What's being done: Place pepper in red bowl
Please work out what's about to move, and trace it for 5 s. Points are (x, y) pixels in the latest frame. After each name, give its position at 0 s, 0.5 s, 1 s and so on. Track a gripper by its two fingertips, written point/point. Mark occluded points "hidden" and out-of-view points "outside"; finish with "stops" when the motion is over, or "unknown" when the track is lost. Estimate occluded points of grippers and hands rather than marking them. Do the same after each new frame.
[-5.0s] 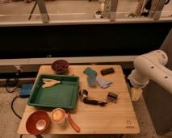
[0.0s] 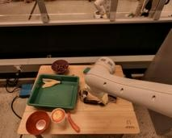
robot's right gripper: (104, 103)/(84, 91) (98, 102)/(79, 92) (96, 102)/(76, 92) (92, 102)/(72, 92) (90, 102)/(70, 93) (89, 103)/(69, 94) (88, 104)/(69, 95) (89, 106)/(70, 97) (89, 108)/(70, 100) (88, 110)/(68, 103) (87, 112)/(67, 106)

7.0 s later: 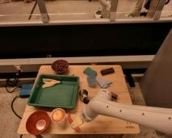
red chili pepper: (73, 123) (73, 123) (73, 123) (73, 123) (73, 123) (73, 123) (73, 123) (73, 123) (73, 123) (73, 121) (72, 117)
robot's right gripper: (88, 117)/(73, 128) (84, 119)/(69, 133) (80, 123)/outside (78, 126)/(69, 136) (75, 131)/(72, 134) (75, 132)/(72, 135) (75, 132)/(72, 135) (75, 134)/(74, 135) (75, 134)/(74, 136) (74, 132)/(73, 133) (75, 123)/(73, 124)

